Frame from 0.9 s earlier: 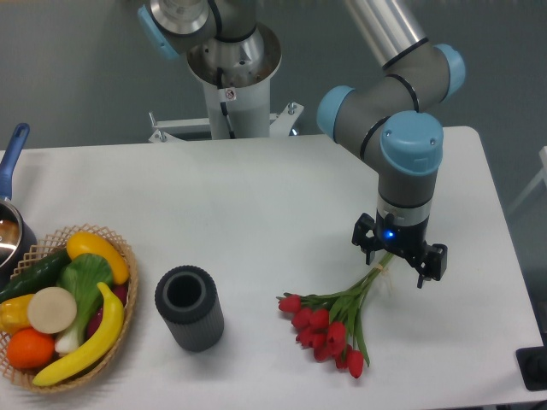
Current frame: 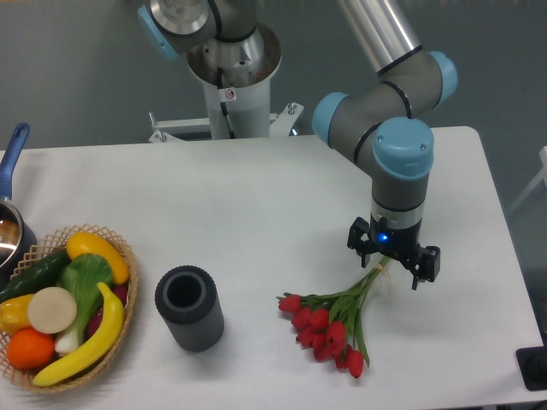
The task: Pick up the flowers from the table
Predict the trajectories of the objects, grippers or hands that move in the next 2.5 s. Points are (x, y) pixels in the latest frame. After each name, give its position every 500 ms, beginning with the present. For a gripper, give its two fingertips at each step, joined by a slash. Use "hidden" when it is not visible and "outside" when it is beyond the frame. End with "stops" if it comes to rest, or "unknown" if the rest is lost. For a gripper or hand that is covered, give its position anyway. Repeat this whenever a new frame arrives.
bunch of red tulips: (341, 310) (341, 310) (341, 310) (345, 313) (352, 317) (367, 319)
gripper: (413, 283)/(367, 263) (405, 297)/(361, 276) (382, 306)/(341, 283) (359, 304)/(350, 298) (358, 303)/(358, 303) (384, 299)/(384, 299)

